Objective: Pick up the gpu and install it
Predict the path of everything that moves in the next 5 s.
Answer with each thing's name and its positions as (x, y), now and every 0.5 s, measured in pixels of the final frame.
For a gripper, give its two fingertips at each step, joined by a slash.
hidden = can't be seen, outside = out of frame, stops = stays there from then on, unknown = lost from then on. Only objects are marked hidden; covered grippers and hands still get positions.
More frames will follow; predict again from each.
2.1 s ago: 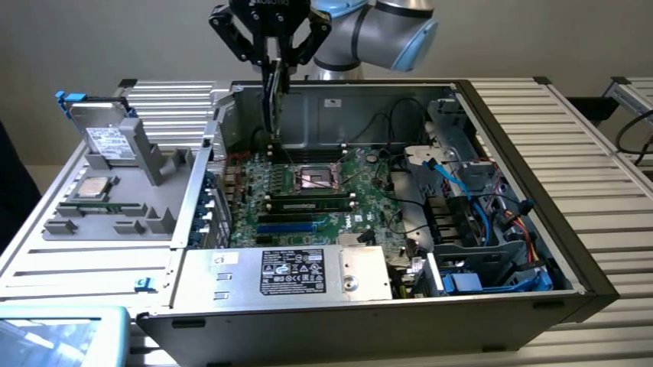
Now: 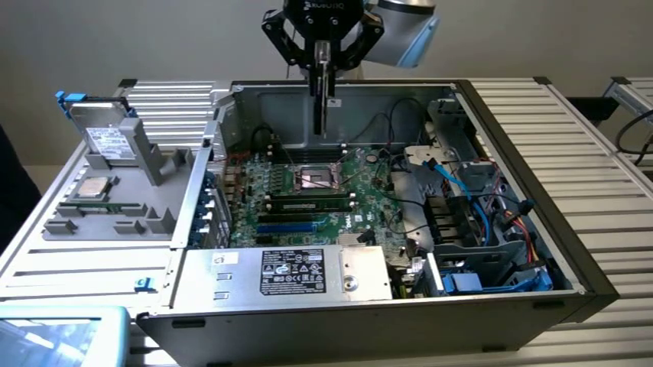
graphics card with metal bracket: (321, 93) (329, 93) (335, 94) (342, 94) stops
gripper: (328, 90)/(314, 90) (335, 91)/(320, 91) (340, 92)/(326, 91) (348, 92)/(334, 92) (352, 93)/(338, 93) (352, 93)/(338, 93) (351, 92)/(337, 93) (350, 92)/(336, 93) stops

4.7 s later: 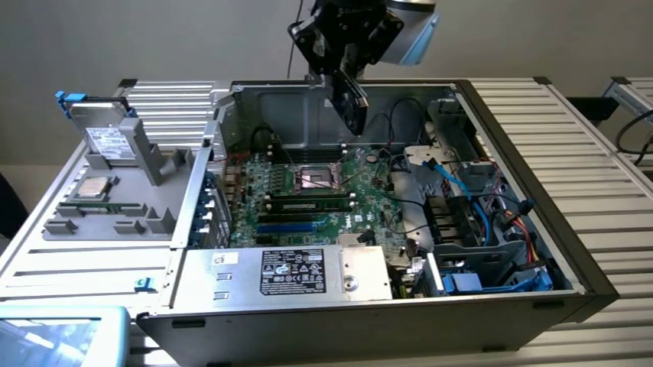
graphics card with metal bracket: (344, 94) (341, 94) (339, 94) (337, 93) (335, 93) (333, 93) (331, 93) stops
gripper: (346, 91)/(333, 94) (344, 91)/(332, 95) (342, 91)/(331, 95) (341, 92)/(330, 96) (339, 92)/(329, 97) (338, 93)/(328, 98) (336, 93)/(328, 100) (335, 94)/(328, 101) stops

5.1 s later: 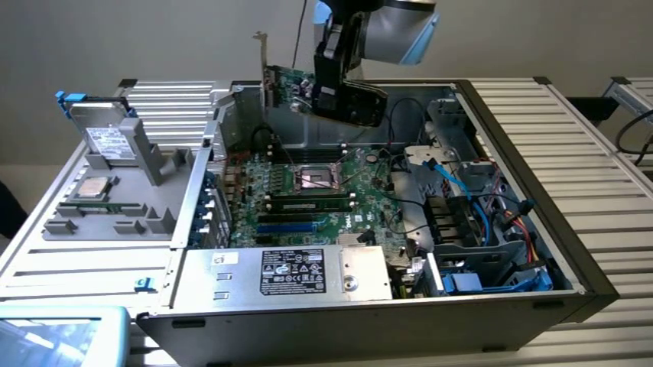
graphics card with metal bracket: (328, 97) (328, 99) (330, 102) (330, 104) (331, 106) (331, 107) (328, 108) (326, 109) (320, 111) (312, 113) (308, 116)
gripper: (332, 98)/(328, 106) (333, 101)/(331, 108) (335, 103)/(334, 111) (337, 106)/(336, 114) (337, 109)/(338, 117) (337, 109)/(338, 117) (337, 110)/(337, 118) (335, 109)/(335, 117) (329, 112)/(329, 120) (320, 115)/(320, 123) (316, 118)/(316, 126)

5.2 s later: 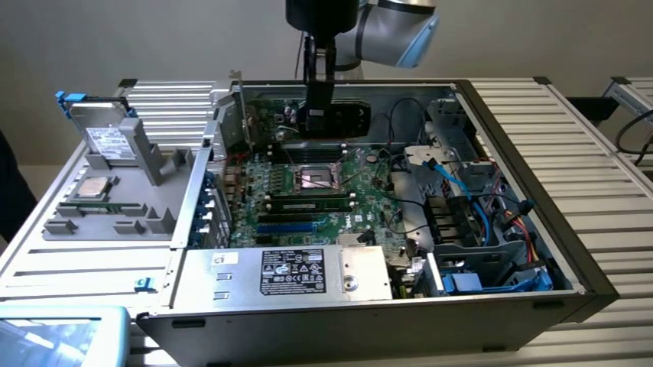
graphics card with metal bracket: (307, 117) (305, 121) (302, 124) (300, 131) (298, 137) (294, 142) (291, 147) (289, 152) (287, 157) (285, 162) (284, 167)
gripper: (316, 119)/(316, 127) (313, 123)/(314, 131) (311, 126)/(311, 134) (310, 132)/(310, 140) (307, 137)/(307, 145) (302, 143)/(301, 151) (301, 147)/(301, 155) (298, 150)/(298, 159) (295, 156)/(295, 165) (295, 161)/(295, 170) (295, 168)/(295, 177)

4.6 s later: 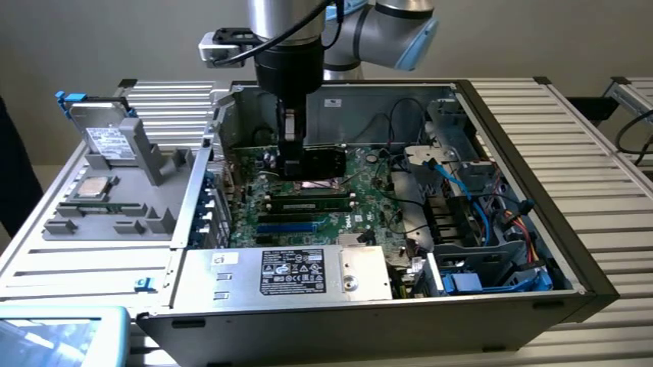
graphics card with metal bracket: (285, 163) (284, 168) (283, 173) (283, 178) (283, 183) (283, 189) (284, 193) (284, 196) (283, 198) stops
gripper: (295, 163)/(295, 172) (294, 169)/(294, 178) (293, 173)/(293, 182) (293, 178)/(292, 187) (293, 183)/(292, 192) (293, 188)/(293, 197) (293, 192)/(293, 202) (293, 196)/(293, 205) (293, 198)/(293, 208) stops

